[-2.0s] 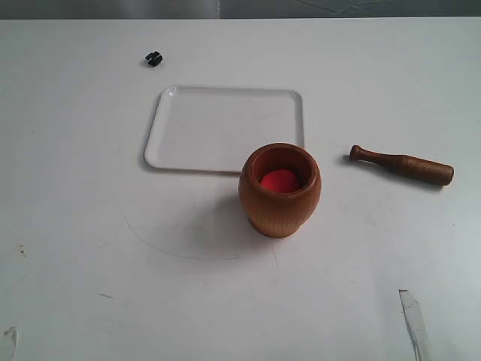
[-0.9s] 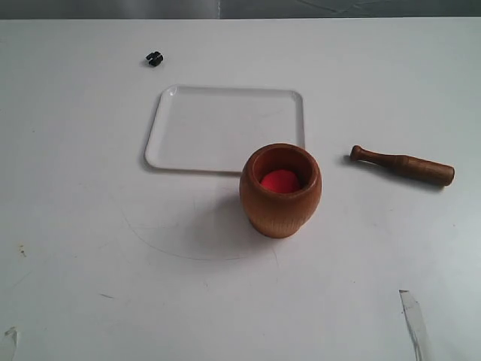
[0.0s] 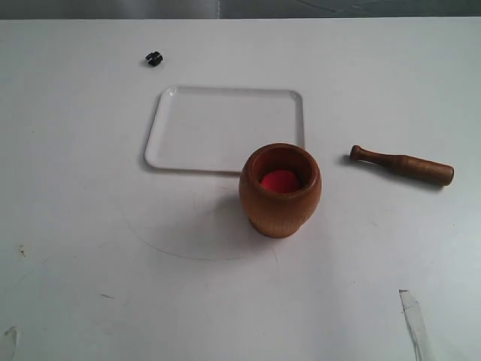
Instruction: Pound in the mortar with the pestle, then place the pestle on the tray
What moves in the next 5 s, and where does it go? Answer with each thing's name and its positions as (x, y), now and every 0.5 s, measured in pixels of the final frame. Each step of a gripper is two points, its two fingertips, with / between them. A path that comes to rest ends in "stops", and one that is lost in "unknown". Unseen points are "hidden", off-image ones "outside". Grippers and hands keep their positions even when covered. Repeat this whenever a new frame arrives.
brown wooden pestle: (402, 165) (402, 165) (402, 165) (402, 165) (402, 165) (402, 165) (404, 160) (398, 141) (347, 121) (295, 100) (286, 98)
robot's right gripper: outside (395, 72)/(395, 72) (377, 127)/(381, 119) (370, 154)/(388, 119) (378, 176)/(389, 148) (373, 171)/(385, 142) (366, 163)/(375, 145) (368, 116)/(373, 106) (288, 8)/outside (276, 74)/(282, 61) (275, 76)/(281, 66)

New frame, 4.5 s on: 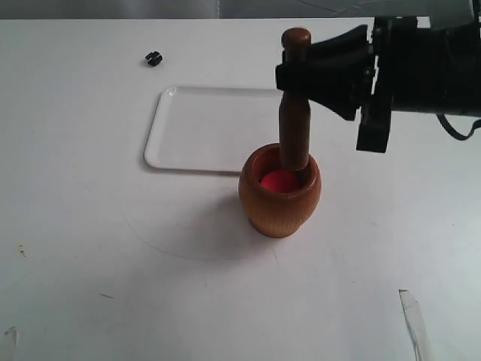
brown wooden pestle: (295, 100) (286, 98) (277, 96) (271, 106) (266, 126) (265, 143) (269, 153) (274, 110) (272, 82) (288, 41) (278, 59)
robot's right gripper: (276, 74)/(282, 61) (275, 76)/(281, 66) (259, 115)/(263, 108) (235, 138)/(240, 127) (238, 112)/(243, 99) (235, 127)/(240, 115) (243, 144)/(248, 132) (244, 96)/(250, 83) (238, 113)/(244, 101) outside (243, 60)/(251, 50)

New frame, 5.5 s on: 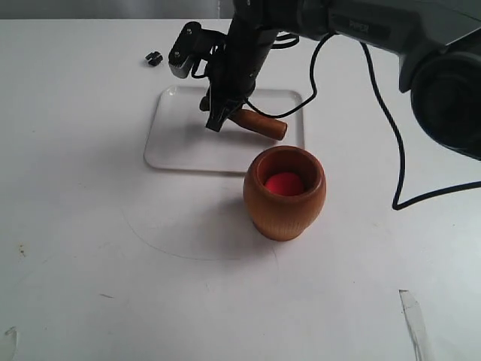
robot's right gripper: (216, 118)/(221, 108) (212, 119)/(226, 91) (203, 14)/(204, 14) outside outside outside outside (450, 219)/(450, 219) (450, 226)/(450, 226) outside outside

